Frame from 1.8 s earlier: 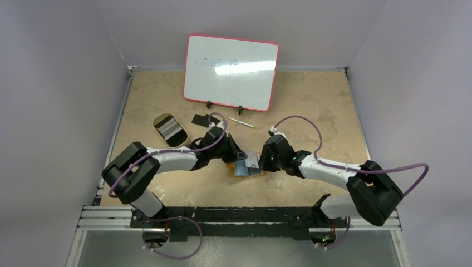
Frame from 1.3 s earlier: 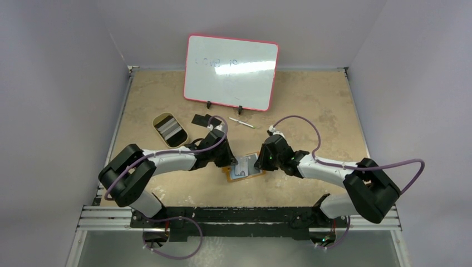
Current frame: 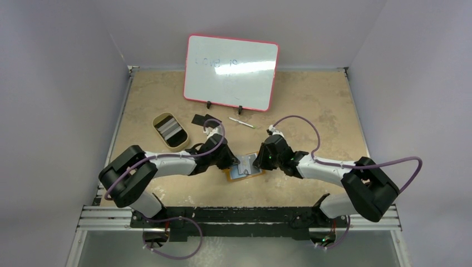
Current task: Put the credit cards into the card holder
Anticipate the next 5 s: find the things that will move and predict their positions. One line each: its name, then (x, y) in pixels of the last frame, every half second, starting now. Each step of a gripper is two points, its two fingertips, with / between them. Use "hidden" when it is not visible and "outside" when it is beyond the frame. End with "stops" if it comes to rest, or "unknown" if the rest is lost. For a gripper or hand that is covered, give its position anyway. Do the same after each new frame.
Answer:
silver credit card: (246, 166) (250, 164) (254, 163) stops
robot's left gripper: (238, 162)/(239, 161) (243, 161)/(244, 161) (242, 161)/(246, 159) (246, 163)/(249, 162) (253, 162)/(256, 161) (245, 160)/(251, 158) (246, 161)/(253, 159) (252, 160)/(258, 159) (247, 161)/(254, 160) (243, 161)/(246, 161) (230, 159)/(231, 159)
robot's right gripper: (254, 163)/(256, 164) (254, 165)/(256, 165) (263, 159)/(268, 161) (265, 166)/(268, 166) (264, 166)/(266, 166) (264, 167)/(267, 167) (264, 167)/(266, 167) (264, 167)/(266, 168) (268, 167)/(272, 168) (256, 156)/(259, 157) (255, 165)/(257, 166)

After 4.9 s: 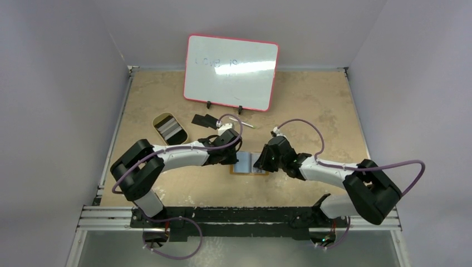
robot's left gripper: (233, 160)/(235, 160) (220, 147)/(225, 147) (194, 115)/(204, 117) (152, 108)/(164, 110) (157, 118)/(168, 122) (167, 127)/(178, 131) (171, 134)/(179, 138) (172, 131)/(176, 133) (170, 131)/(179, 135) (173, 134)/(176, 136) (173, 133)/(174, 133)
robot's right gripper: (255, 165)/(257, 166) (256, 164)/(258, 165) (255, 155)/(260, 156) stops

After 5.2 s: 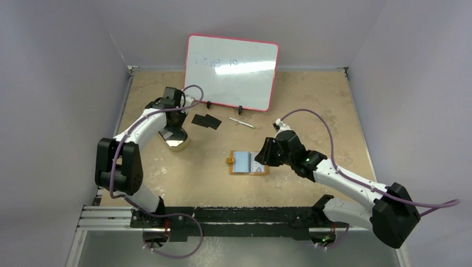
robot's left gripper: (174, 131)/(175, 132) (164, 121)/(173, 125) (161, 117)/(171, 121) (166, 122)/(173, 124) (167, 122)/(171, 123) stops

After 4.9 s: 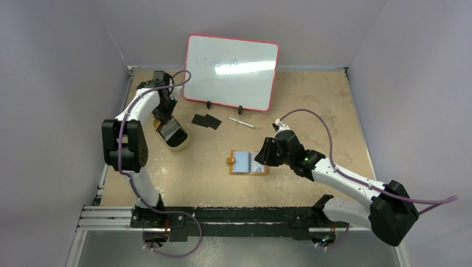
robot's left gripper: (165, 122)/(167, 123) (165, 123)/(168, 124) (164, 121)/(166, 122) (164, 123)/(164, 123) (164, 122)/(168, 124) (166, 123)/(171, 126) (166, 124)/(168, 125) (167, 123)/(168, 123) (161, 112)/(162, 112) (155, 117)/(166, 120) (147, 112)/(163, 115)
robot's right gripper: (256, 158)/(260, 158) (256, 158)/(260, 158) (256, 158)/(260, 159) (255, 158)/(260, 158) (255, 158)/(259, 159) (255, 158)/(259, 159) (255, 158)/(260, 159) (255, 158)/(260, 158) (255, 156)/(259, 156) (252, 148)/(257, 149) (253, 150)/(257, 150)

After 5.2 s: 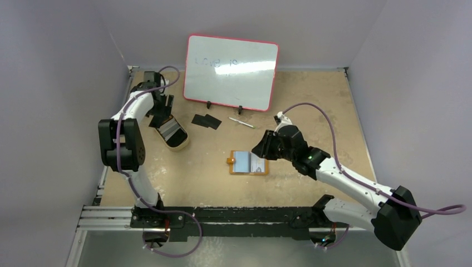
black credit card: (164, 122) (164, 122) (164, 122) (160, 120) (155, 118) (153, 114) (165, 100) (210, 112) (233, 123) (243, 134) (254, 151)
robot's left gripper: (150, 116)/(166, 118) (151, 117)/(166, 119) (153, 117)/(165, 119) (157, 116)/(162, 117) (155, 115)/(156, 115) (142, 111)/(143, 111) (153, 91)/(153, 91) (210, 105)/(210, 105) (232, 115)/(232, 115) (221, 127)/(225, 125) (225, 156)/(231, 154)
robot's right gripper: (253, 150)/(257, 150) (253, 150)/(257, 150) (253, 149)/(257, 150) (253, 149)/(258, 149) (254, 147)/(259, 148) (255, 147)/(259, 147) (251, 146)/(256, 146) (245, 128)/(248, 128) (240, 125)/(240, 125) (247, 137)/(247, 137) (257, 153)/(257, 153)

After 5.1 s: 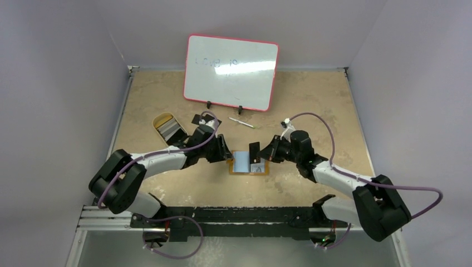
black credit card: (254, 153) (254, 156) (254, 158) (254, 159) (254, 160) (254, 161) (252, 162) (250, 163) (245, 164) stops
robot's right gripper: (257, 153)/(257, 153) (257, 156)/(257, 156) (256, 158)/(256, 158) (255, 159)/(255, 159) (257, 161)/(257, 161) (257, 161)/(257, 161) (255, 163)/(255, 163) (253, 164)/(253, 164) (244, 163)/(246, 164) (248, 161)/(251, 162) (246, 162)/(247, 163)

